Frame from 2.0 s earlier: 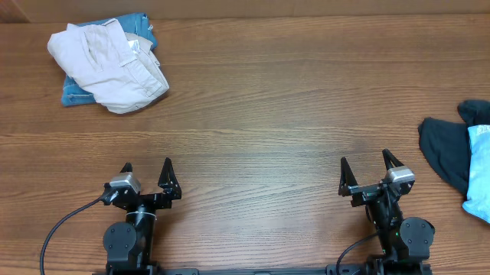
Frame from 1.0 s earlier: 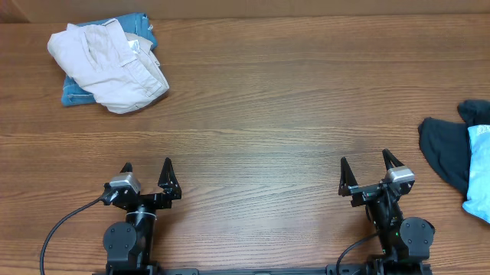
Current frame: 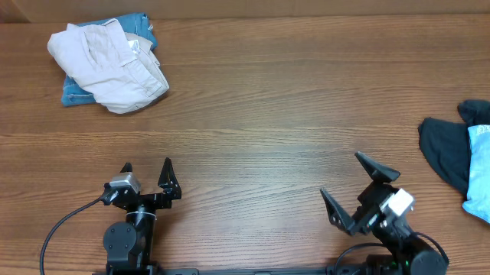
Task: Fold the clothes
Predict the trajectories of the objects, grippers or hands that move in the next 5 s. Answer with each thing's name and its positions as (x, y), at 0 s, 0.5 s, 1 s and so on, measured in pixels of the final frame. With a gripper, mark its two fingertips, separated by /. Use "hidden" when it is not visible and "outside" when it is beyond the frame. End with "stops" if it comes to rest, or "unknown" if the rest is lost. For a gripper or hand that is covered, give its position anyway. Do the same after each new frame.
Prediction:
light blue t-shirt: (482, 173) (482, 173) (482, 173) (482, 173) (482, 173) (482, 169) (481, 164) (481, 159) (481, 159) (481, 158) (480, 155)
robot's right gripper: (322, 186)/(356, 152) (376, 110)/(424, 105) outside outside outside outside outside outside outside outside outside

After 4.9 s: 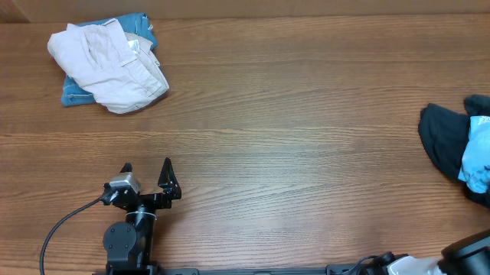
light blue t-shirt: (481, 155) (477, 154) (407, 156) (337, 159) (293, 162) stops
robot's left gripper: (130, 165)/(166, 159) (130, 164)/(166, 159) (130, 164)/(166, 159) (130, 165)/(166, 159) (130, 164)/(166, 159) (132, 163)/(167, 158) (166, 181)/(195, 185) (181, 181)/(218, 187) (195, 190)/(224, 191) (186, 178)/(211, 181) (210, 189)/(210, 189)
robot's right gripper: outside (481, 149)/(480, 150) (340, 104)/(341, 105) (222, 144)/(224, 144) (239, 130)/(268, 136) (373, 135)/(394, 169) (376, 132)/(395, 169) (376, 127)/(394, 163) (379, 125)/(397, 161) stops

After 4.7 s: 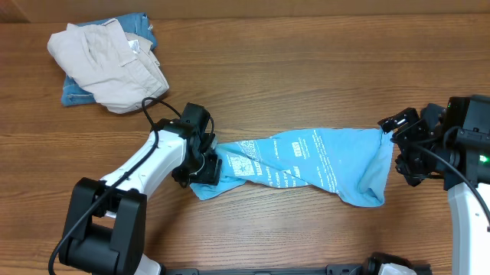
light blue t-shirt: (291, 164) (295, 163) (299, 162) (300, 161) (300, 164) (295, 172) (276, 155) (256, 139) (253, 135) stops
robot's left gripper: (195, 180)/(216, 181) (214, 171)/(214, 171) (216, 161)/(216, 161) (216, 161)/(216, 161) (214, 164)/(214, 164) (193, 162)/(193, 162) (181, 98)/(184, 98) (175, 128)/(214, 124) (167, 162)/(210, 151) (172, 180)/(201, 159) (188, 171)/(209, 156)
robot's right gripper: (378, 123)/(396, 158) (380, 135)/(400, 172) (364, 173)/(372, 211) (360, 179)/(363, 196) (367, 170)/(367, 171) (413, 133)/(413, 135) (394, 83)/(397, 91) (372, 87)/(394, 118) (386, 111)/(413, 144) stops

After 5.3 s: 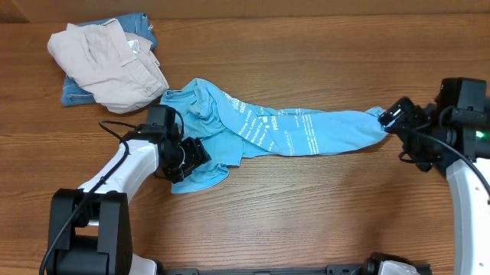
light blue t-shirt: (253, 134) (253, 134) (253, 134) (244, 134) (231, 133) (223, 134) (223, 138) (222, 143) (228, 142) (242, 134) (236, 146)
robot's left gripper: (191, 172)/(209, 159) (190, 170)/(204, 159) (192, 156)/(192, 156) (169, 115)/(169, 115) (171, 82)/(171, 82) (167, 67)/(167, 67) (168, 82)/(168, 82) (150, 110)/(150, 110) (146, 115)/(146, 115) (143, 114)/(143, 114) (135, 121)/(136, 121)
robot's right gripper: (380, 116)/(408, 147) (380, 115)/(408, 145) (380, 114)/(408, 144) (353, 124)/(375, 153) (266, 132)/(281, 159) (231, 115)/(238, 148) (243, 118)/(244, 136) (277, 134)/(277, 137) (316, 128)/(316, 128) (380, 88)/(380, 88) (391, 104)/(396, 120)

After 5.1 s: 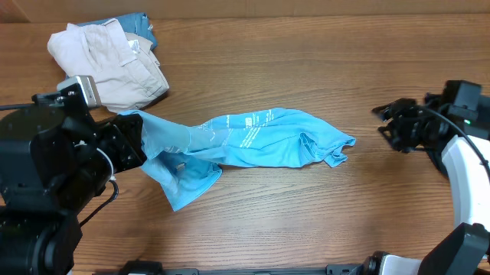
light blue t-shirt: (234, 149) (234, 149) (232, 149) (232, 149) (239, 157) (245, 158) (248, 134) (256, 115) (271, 105) (277, 98) (262, 43)
robot's left gripper: (137, 120)/(137, 119) (137, 118)/(139, 118) (138, 120)/(139, 120) (138, 117)/(138, 117) (127, 106)/(127, 106) (59, 154)/(59, 154) (64, 64)/(64, 64) (151, 13)/(152, 12) (186, 54)/(186, 54) (191, 26)/(191, 26) outside
robot's right gripper: (371, 112)/(378, 128) (315, 158)/(329, 170) (308, 152)/(320, 165) (311, 156)/(311, 156) (356, 103)/(356, 103) (446, 74)/(446, 74) (430, 34)/(430, 34) (424, 4)/(424, 4) (421, 34)/(421, 34) (423, 0)/(423, 0) outside

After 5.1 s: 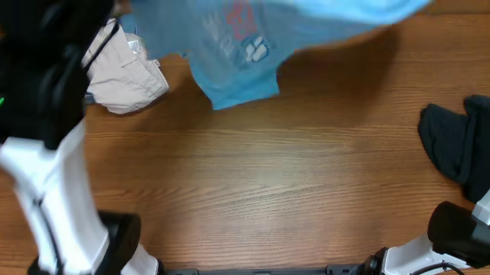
light blue t-shirt: (256, 27) (302, 93) (306, 99) stops
folded beige trousers: (109, 66) (109, 66) (109, 66) (109, 66) (107, 66) (92, 64) (78, 63) (80, 61) (64, 64) (48, 66) (47, 68)
folded blue jeans: (109, 59) (109, 59) (109, 59) (109, 59) (109, 59) (96, 55) (84, 53) (85, 53) (73, 53) (59, 55) (57, 57)
robot's left gripper: outside (193, 62)/(212, 58) (191, 110)/(230, 100) (181, 66)/(183, 65) (168, 77)/(168, 77) (132, 77)/(132, 77) (116, 75)/(116, 75) (133, 49)/(133, 49) (121, 65)/(121, 65) (93, 65)/(105, 56) (94, 23)/(115, 10)
robot's right gripper: outside (430, 29)/(448, 59) (428, 54)/(457, 90) (427, 55)/(457, 90) (405, 68)/(436, 98) (404, 71)/(433, 98) (390, 71)/(420, 96) (391, 71)/(421, 96) (391, 71)/(421, 96) (386, 71)/(418, 96) (405, 70)/(443, 101)

